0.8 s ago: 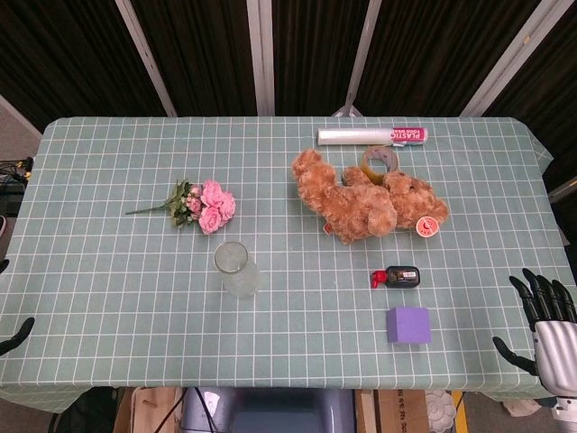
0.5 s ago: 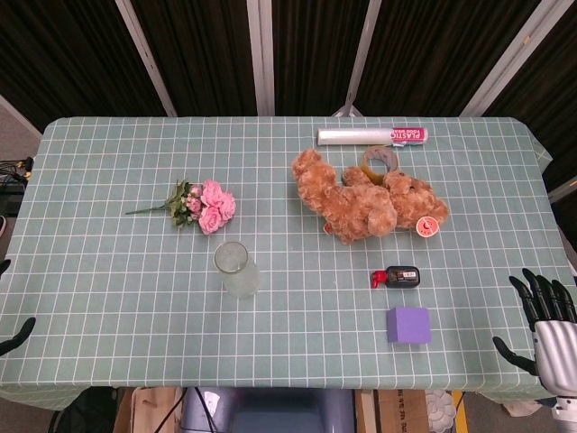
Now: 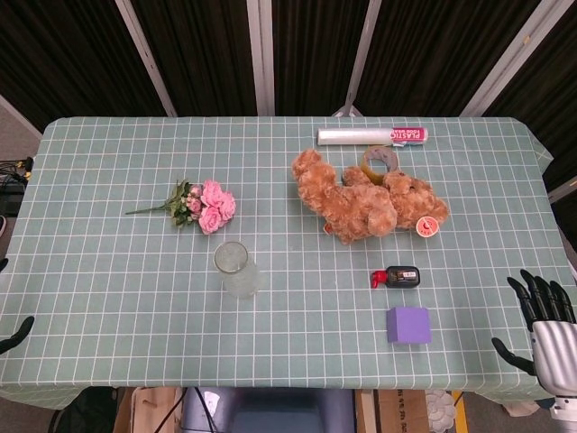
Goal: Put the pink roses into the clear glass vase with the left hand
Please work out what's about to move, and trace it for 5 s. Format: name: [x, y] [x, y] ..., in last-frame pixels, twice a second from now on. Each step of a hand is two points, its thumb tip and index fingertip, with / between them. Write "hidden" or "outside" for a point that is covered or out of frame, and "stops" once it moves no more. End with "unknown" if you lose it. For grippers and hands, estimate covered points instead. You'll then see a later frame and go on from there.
pink rose bouquet: [196, 207] [196, 207] [196, 207] [196, 207] [196, 207] [196, 207] [196, 207] [196, 208] [197, 209] [186, 198] [159, 166]
left robot hand: [32, 318]/[6, 260] [58, 298]/[43, 237] [97, 259]/[94, 199] [138, 237]/[140, 180] [161, 233]/[161, 178] [178, 231]/[178, 178] [197, 230]/[199, 179] [197, 223]/[201, 184] [197, 214]/[202, 187] [187, 206]/[185, 176] [147, 191]/[135, 146]
right robot hand: [494, 340]/[509, 279] [499, 340]/[516, 279] [503, 339]/[521, 278] [502, 338]/[521, 277] [500, 338]/[518, 277] [498, 337]/[515, 276] [499, 336]/[516, 276] [500, 336]/[518, 277] [501, 336]/[519, 277] [505, 336]/[524, 278] [498, 337]/[515, 279]

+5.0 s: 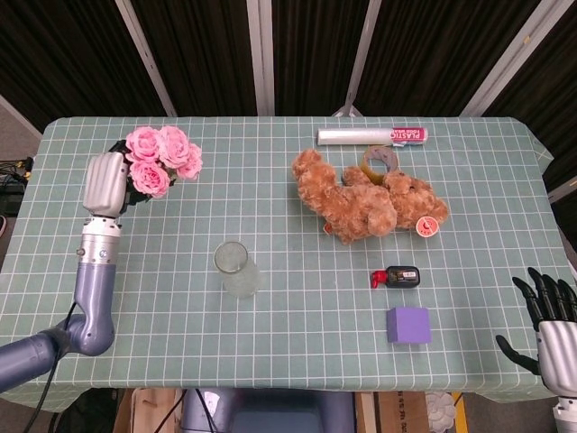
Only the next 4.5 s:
pink rose bouquet: [159, 166] [166, 173] [202, 191] [218, 201] [220, 215] [221, 231] [219, 246] [221, 253] stops
left robot hand: [147, 191]/[135, 146] [166, 209]/[155, 164] [200, 231]/[193, 184] [215, 239]/[208, 192] [215, 250]/[211, 203] [213, 263]/[214, 212] [203, 275]/[214, 206] [180, 281]/[194, 194] [105, 278]/[96, 198] [56, 315]/[23, 250]

